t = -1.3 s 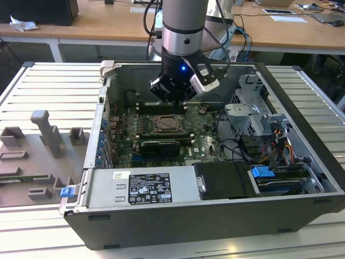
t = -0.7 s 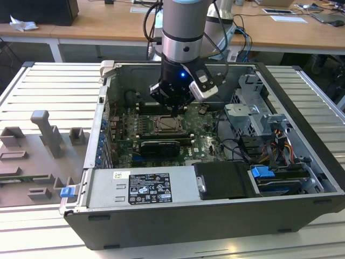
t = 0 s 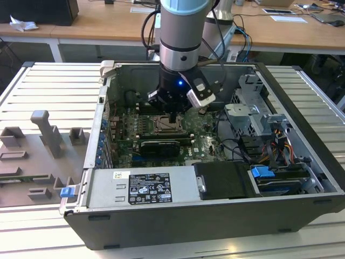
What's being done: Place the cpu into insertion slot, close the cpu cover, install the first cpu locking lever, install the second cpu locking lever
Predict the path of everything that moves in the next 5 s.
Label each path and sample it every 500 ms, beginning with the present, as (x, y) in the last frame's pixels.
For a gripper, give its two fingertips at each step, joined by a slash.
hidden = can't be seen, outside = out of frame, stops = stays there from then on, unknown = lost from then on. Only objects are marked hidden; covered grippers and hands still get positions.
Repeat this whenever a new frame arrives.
gripper: (173, 122)/(173, 122) (169, 123)/(169, 123) (162, 128)/(161, 128) (160, 132)/(159, 132) (160, 132)/(159, 132) (160, 131)/(159, 131) (158, 131)/(158, 131) (156, 132)/(156, 132) (155, 133)/(155, 133) stops

